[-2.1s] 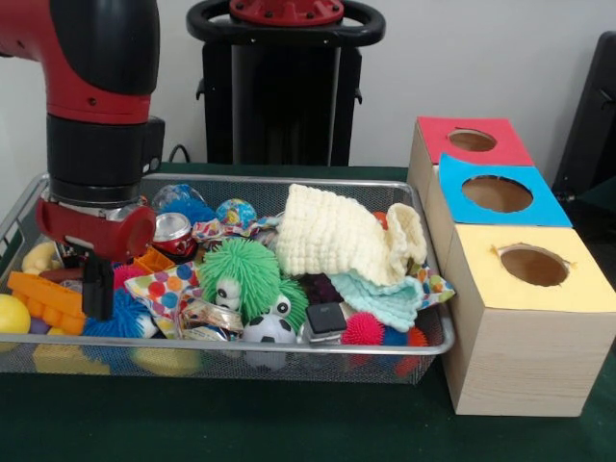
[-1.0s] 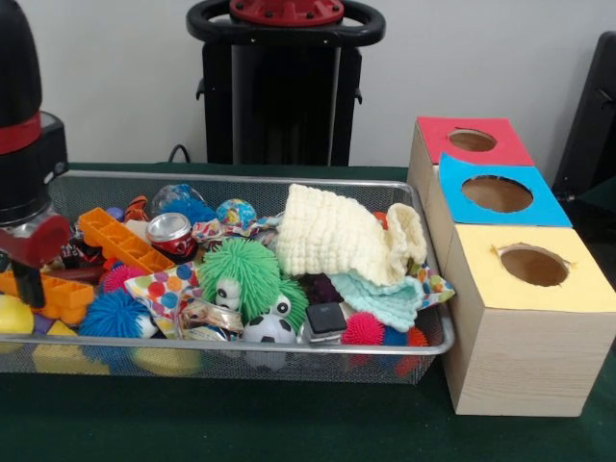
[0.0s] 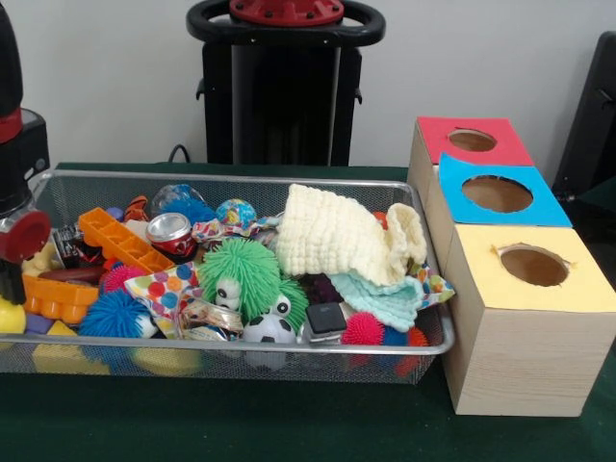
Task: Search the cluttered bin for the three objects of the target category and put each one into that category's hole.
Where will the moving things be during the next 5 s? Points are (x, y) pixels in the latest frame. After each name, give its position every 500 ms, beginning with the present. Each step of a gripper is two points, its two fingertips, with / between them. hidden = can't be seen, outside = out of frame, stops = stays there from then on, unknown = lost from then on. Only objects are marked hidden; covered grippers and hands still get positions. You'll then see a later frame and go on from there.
long orange building block: (46, 296) (46, 296) (46, 296) (49, 296) (53, 295) (64, 280) (71, 273) (69, 276) (66, 279) (65, 281) (74, 285)
gripper: (9, 297)/(9, 297) (9, 303)/(9, 303) (11, 304)/(11, 304) (31, 307)/(31, 307) (57, 313)/(57, 313) (81, 275)/(81, 275) (163, 177)/(163, 177) (177, 145)/(177, 145) (84, 236)/(84, 236) (51, 265)/(51, 265) (63, 275)/(63, 275)

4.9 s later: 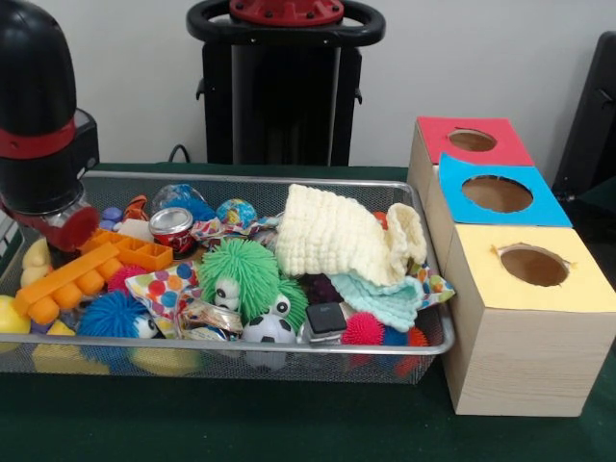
long orange building block: (69, 282) (90, 298) (125, 295) (110, 314) (101, 323) (82, 323) stops
blue spiky toy with eyes: (116, 325) (127, 325) (151, 332) (146, 331) (140, 329) (129, 329) (123, 327) stops
pink spiky ball: (127, 282) (135, 282) (150, 284) (154, 282) (139, 284) (117, 287) (99, 289) stops
polka dot cloth: (167, 296) (170, 295) (186, 294) (193, 295) (189, 298) (169, 296) stops
gripper: (60, 272)/(60, 272) (71, 298)/(71, 298) (107, 301)/(107, 301) (165, 297)/(165, 297) (179, 299)/(179, 299) (106, 319)/(106, 319) (18, 304)/(18, 304) (13, 299)/(13, 299) (12, 297)/(12, 297) (13, 290)/(13, 290) (38, 295)/(11, 275)

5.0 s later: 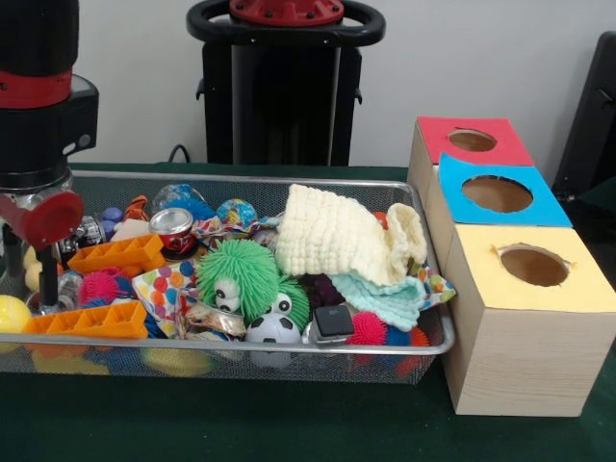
long orange building block: (87, 324) (87, 324) (87, 324) (87, 324) (87, 324) (82, 331) (75, 333) (78, 332) stops
gripper: (31, 292)/(15, 280) (27, 293)/(1, 272) (5, 284)/outside (42, 276)/(19, 256) (75, 279)/(51, 260) (54, 327)/(35, 305) (47, 337)/(30, 314) (46, 332)/(30, 308) (20, 312)/(5, 289) outside (20, 290)/(8, 267)

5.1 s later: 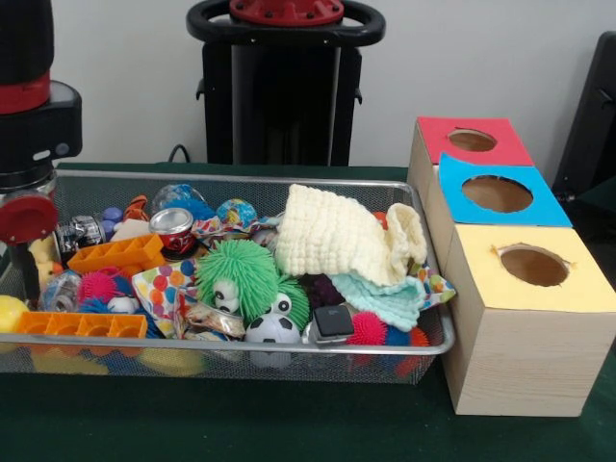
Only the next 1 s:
gripper: (26, 289)/(14, 266) (41, 285)/(30, 263) (54, 280)/(42, 258)

